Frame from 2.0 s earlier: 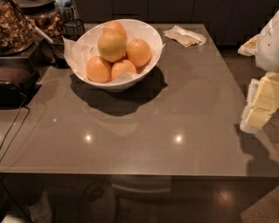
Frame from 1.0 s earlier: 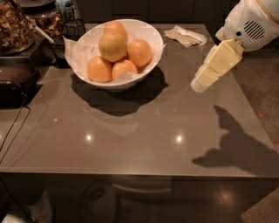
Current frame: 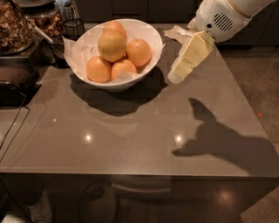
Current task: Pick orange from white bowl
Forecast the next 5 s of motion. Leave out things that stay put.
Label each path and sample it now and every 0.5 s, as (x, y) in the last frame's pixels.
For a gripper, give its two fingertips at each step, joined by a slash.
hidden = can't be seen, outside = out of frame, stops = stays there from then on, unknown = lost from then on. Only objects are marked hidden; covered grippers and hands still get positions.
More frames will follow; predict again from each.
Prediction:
robot gripper with yellow fingers: (173, 81)/(189, 27) (157, 76)/(172, 24) (140, 71)/(155, 21) (133, 65)/(150, 19) (115, 52)/(134, 14) (112, 52)/(130, 14) (108, 53)/(124, 15) (108, 54)/(123, 16) (108, 53)/(123, 17) (107, 54)/(121, 19) (105, 57)/(119, 22)

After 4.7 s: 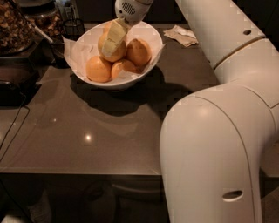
yellowish orange: (112, 46) (112, 46) (112, 46) (112, 46) (112, 46) (112, 44) (113, 39) (112, 42) (111, 41) (111, 42) (117, 51)
robot gripper with yellow fingers: (106, 54)/(120, 19) (105, 58)/(119, 23) (104, 59)/(118, 27) (105, 58)/(117, 34) (105, 58)/(117, 34) (106, 56)/(117, 32) (106, 51)/(118, 27) (104, 55)/(116, 29) (102, 55)/(115, 28) (100, 57)/(114, 29) (104, 66)/(118, 36)

